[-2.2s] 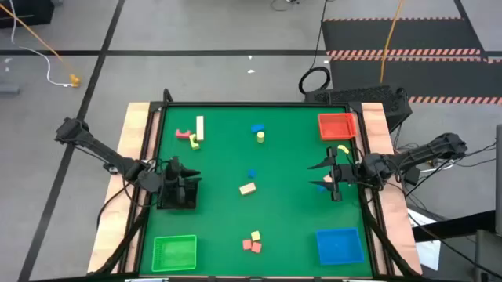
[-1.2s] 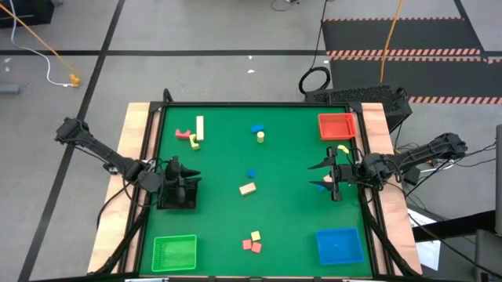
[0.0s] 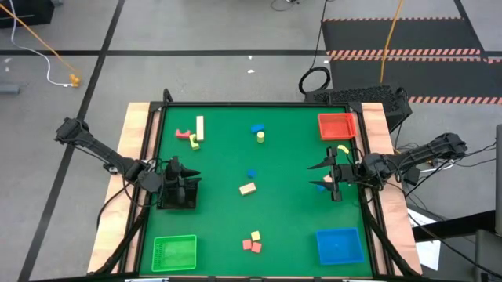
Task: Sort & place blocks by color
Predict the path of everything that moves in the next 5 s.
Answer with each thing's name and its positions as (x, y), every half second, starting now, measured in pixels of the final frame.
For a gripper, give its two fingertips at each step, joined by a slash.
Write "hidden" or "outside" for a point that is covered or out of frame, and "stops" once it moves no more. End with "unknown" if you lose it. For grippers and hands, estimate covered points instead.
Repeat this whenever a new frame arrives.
robot's right gripper: (309, 183)/(308, 171) (310, 182)/(308, 171) (310, 181)/(307, 172) (313, 169)/(311, 160) (307, 157)/(309, 148) (316, 167)/(323, 161) (333, 180)/(339, 174) (332, 187)/(341, 178) (329, 189)/(337, 180) (329, 188)/(335, 181) (333, 180)/(337, 176)

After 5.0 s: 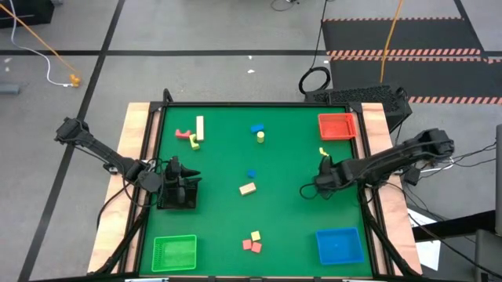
robot's left gripper: (201, 174)/(202, 179) (201, 174)/(202, 179) (201, 174)/(202, 179) (201, 174)/(202, 179) (201, 174)/(202, 179) (200, 158)/(201, 163) (204, 143)/(206, 147) (196, 139)/(201, 141) (189, 143)/(194, 143) (192, 142)/(197, 141) (194, 148)/(199, 148)
robot's right gripper: (333, 180)/(337, 176) (332, 135)/(337, 133) (334, 122)/(339, 121) (330, 121)/(338, 119) (325, 122)/(338, 118) (315, 117)/(327, 112) (308, 117)/(319, 112) stops

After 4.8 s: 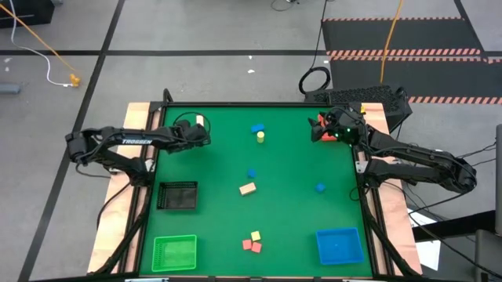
yellow arch block: hidden hidden hidden hidden hidden (210, 180) (179, 198) (169, 205) (180, 202) (186, 201) (186, 201)
robot's left gripper: (190, 142)/(196, 141) (195, 150)/(200, 149) (194, 149)/(199, 148) (196, 150)/(199, 151) (217, 151)/(218, 152) (220, 193)/(220, 194) (180, 206)/(181, 207) (168, 199)/(174, 201) (185, 188)/(191, 190) (198, 167)/(202, 171) (200, 159)/(204, 164)
robot's right gripper: (308, 118)/(319, 113) (309, 119)/(319, 114) (309, 119)/(319, 113) (307, 120)/(317, 115) (297, 128)/(306, 122) (295, 128)/(304, 122) (295, 128)/(304, 122) (295, 128)/(304, 122) (281, 139)/(288, 129) (267, 147)/(273, 136) (257, 143)/(264, 132)

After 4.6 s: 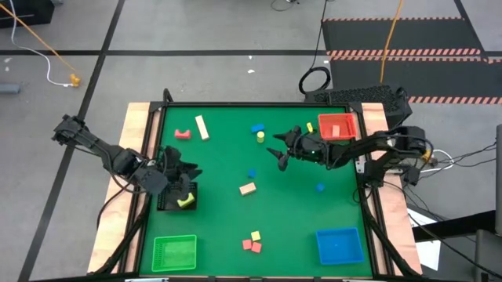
yellow cylinder block: (260, 137) (260, 137) (260, 137) (260, 137) (260, 137) (246, 146) (240, 170) (241, 172) (241, 170) (240, 170) (232, 173)
robot's left gripper: (199, 166)/(203, 171) (200, 159)/(204, 164) (200, 157)/(204, 162) (200, 156)/(204, 161) (201, 156)/(205, 162) (219, 165)/(222, 172) (236, 169)/(239, 178) (240, 170)/(242, 179) (240, 169)/(243, 175) (240, 171)/(242, 177) (231, 173)/(234, 179)
robot's right gripper: (266, 147)/(272, 136) (257, 142)/(264, 130) (258, 138)/(266, 127) (253, 140)/(260, 130) (254, 138)/(257, 135) (241, 150)/(241, 145) (235, 175)/(235, 169) (236, 177)/(235, 171) (236, 177)/(235, 171) (236, 178)/(236, 163) (248, 172)/(250, 155)

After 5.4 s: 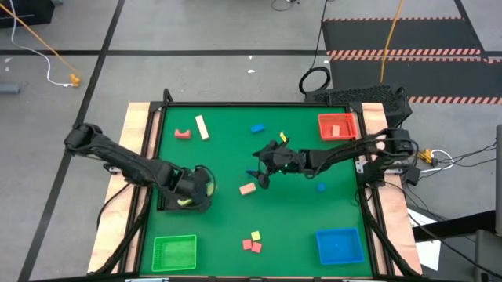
yellow cylinder block: (209, 189) (180, 191) (178, 196) (178, 196) (178, 196) hidden hidden hidden (176, 198) stops
small blue block: (252, 174) (252, 174) (252, 174) (252, 174) (252, 174) (252, 173) (253, 168) (258, 162) (273, 183) hidden hidden
robot's left gripper: (205, 192)/(208, 197) (170, 194)/(175, 199) (168, 194)/(176, 200) (169, 195)/(175, 200) (169, 195)/(175, 200) (169, 195)/(176, 199) (185, 187)/(191, 192) (209, 177)/(213, 184) (220, 166)/(224, 173) (216, 150)/(221, 156) (213, 145)/(219, 150)
robot's right gripper: (246, 172)/(252, 156) (243, 173)/(249, 159) (243, 174)/(248, 160) (245, 174)/(251, 159) (245, 176)/(251, 162) (246, 174)/(251, 164) (246, 169)/(248, 164) (251, 159)/(253, 154) (268, 186)/(269, 182) (303, 224)/(306, 221) (333, 251)/(337, 246)

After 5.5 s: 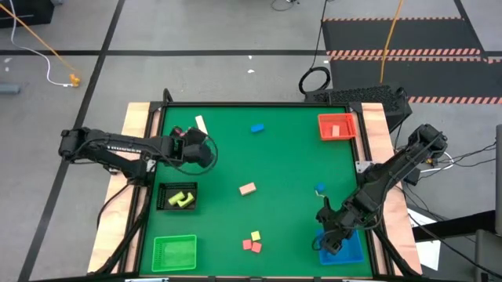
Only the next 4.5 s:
red arch block: (183, 134) hidden hidden hidden hidden hidden hidden (200, 198) (173, 240) (160, 253)
robot's left gripper: (199, 137)/(205, 142) (179, 136)/(183, 142) (179, 133)/(182, 140) (180, 131)/(183, 137) (182, 138)/(183, 140) (186, 130)/(187, 132) (209, 141)/(209, 142) (211, 203)/(211, 204) (174, 246)/(175, 248) (165, 256)/(166, 257)
robot's right gripper: (330, 252)/(338, 243) (319, 243)/(325, 232) (308, 229)/(312, 218) (304, 221)/(306, 209) (303, 220)/(305, 208) (294, 203)/(298, 191) (283, 182)/(289, 169) (304, 179)/(312, 169) (307, 184)/(316, 173) (307, 184)/(315, 173)

